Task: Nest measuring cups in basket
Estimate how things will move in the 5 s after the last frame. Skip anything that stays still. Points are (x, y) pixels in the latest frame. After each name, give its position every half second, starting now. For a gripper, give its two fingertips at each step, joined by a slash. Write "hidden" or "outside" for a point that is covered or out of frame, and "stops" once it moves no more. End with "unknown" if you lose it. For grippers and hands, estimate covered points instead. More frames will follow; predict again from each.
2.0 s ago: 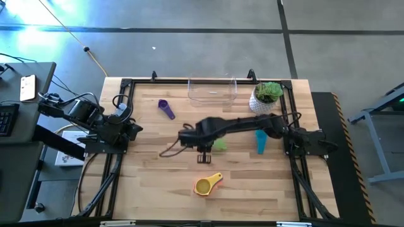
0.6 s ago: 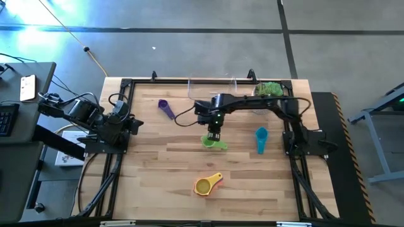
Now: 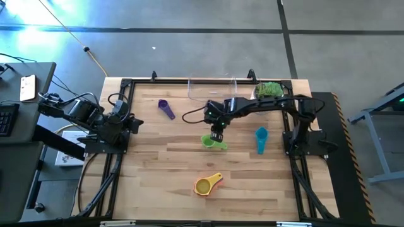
green measuring cup: (213, 143) (213, 143) (213, 143) (211, 148) (209, 154) (207, 160) (209, 185) stops
robot's right gripper: (212, 133)/(213, 130) (209, 138)/(210, 132) (209, 137)/(210, 132) (210, 136)/(210, 136) (207, 136)/(207, 136) (200, 153)/(200, 153) (203, 180)/(203, 180) (201, 180)/(201, 180) (202, 181)/(201, 180) (205, 176)/(204, 173) (228, 150)/(228, 147)

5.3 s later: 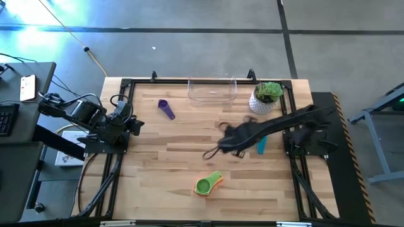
blue measuring cup: (261, 139) (261, 139) (261, 139) (261, 139) (260, 139) (253, 139) (243, 137) (228, 139) (211, 156) (210, 175) (208, 182)
robot's right gripper: (241, 136)/(242, 134) (255, 127)/(257, 126) (253, 132)/(257, 131) (254, 133)/(259, 132) (254, 137)/(257, 136) (247, 136)/(247, 136) (234, 135)/(234, 135) (221, 145)/(221, 145) (206, 166)/(206, 166) (210, 185)/(209, 185) (207, 191)/(207, 191)

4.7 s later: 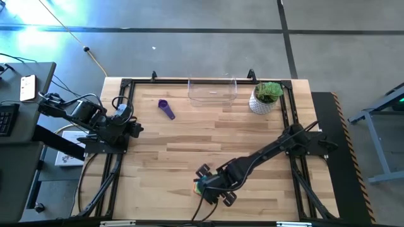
blue measuring cup: (210, 182) (208, 182) (208, 183) (208, 182) (208, 182) (208, 182) (208, 182) (208, 181) (207, 176) (204, 158) hidden
robot's right gripper: (209, 189)/(209, 189) (207, 191)/(207, 191) (208, 191)/(208, 191) (207, 190)/(207, 190) (207, 190)/(207, 190) (208, 191)/(206, 189) (217, 194)/(216, 192) (211, 203)/(210, 200) (205, 194)/(204, 192) (202, 173)/(201, 171) (202, 159)/(202, 156)

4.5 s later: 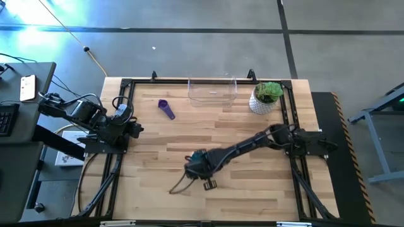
blue measuring cup: (204, 158) hidden hidden hidden hidden (203, 142) stops
robot's left gripper: (142, 128)/(144, 129) (142, 128)/(144, 129) (143, 119)/(145, 120) (142, 111)/(144, 112) (141, 111)/(143, 112) (145, 105)/(147, 106) (157, 95)/(158, 97) (159, 98)/(161, 99) (156, 103)/(158, 103) (158, 105)/(160, 106) (160, 105)/(160, 105)
robot's right gripper: (202, 173)/(201, 171) (202, 159)/(202, 156) (204, 163)/(203, 160) (199, 154)/(199, 152) (177, 127)/(177, 125) (167, 88)/(168, 85) (181, 65)/(182, 63) (191, 64)/(193, 62) (195, 69)/(196, 67) stops

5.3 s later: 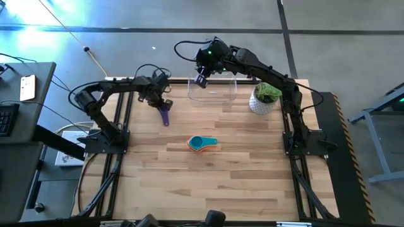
purple measuring cup: (163, 113) (165, 120) (161, 143) (159, 163) (161, 174) (163, 177) stops
robot's left gripper: (160, 108)/(160, 108) (162, 112)/(162, 112) (160, 131)/(160, 131) (159, 153)/(159, 153) (159, 165)/(159, 165) (160, 168)/(161, 168) (160, 168)/(162, 170) (160, 165)/(162, 166) (159, 159)/(160, 160) (155, 147)/(155, 148) (151, 134)/(151, 135)
robot's right gripper: (196, 69)/(197, 66) (194, 73)/(195, 71) (192, 88)/(193, 86) (187, 105)/(189, 103) (186, 112)/(188, 110) (187, 113)/(189, 111) (186, 117)/(188, 115) (184, 141)/(186, 139) (178, 153)/(182, 149) (174, 158)/(179, 154) (164, 161)/(169, 158)

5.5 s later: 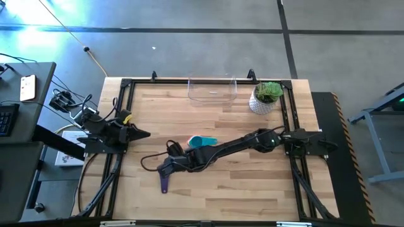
purple measuring cup: (164, 178) (164, 178) (164, 178) (167, 180) (171, 178) (178, 167) (191, 154) (203, 145) (204, 143) stops
robot's left gripper: (151, 135)/(151, 135) (151, 134)/(151, 134) (151, 134)/(151, 134) (151, 134)/(151, 134) (151, 134)/(151, 134) (151, 134)/(151, 134) (151, 134)/(151, 134) (151, 128)/(151, 128) (150, 119)/(150, 119) stops
robot's right gripper: (165, 163)/(169, 161) (165, 167)/(169, 164) (166, 168)/(170, 165) (167, 171)/(171, 168) (170, 171)/(171, 171) (170, 166)/(170, 166) (186, 146)/(186, 145) (196, 143)/(196, 143) (194, 139)/(194, 139) stops

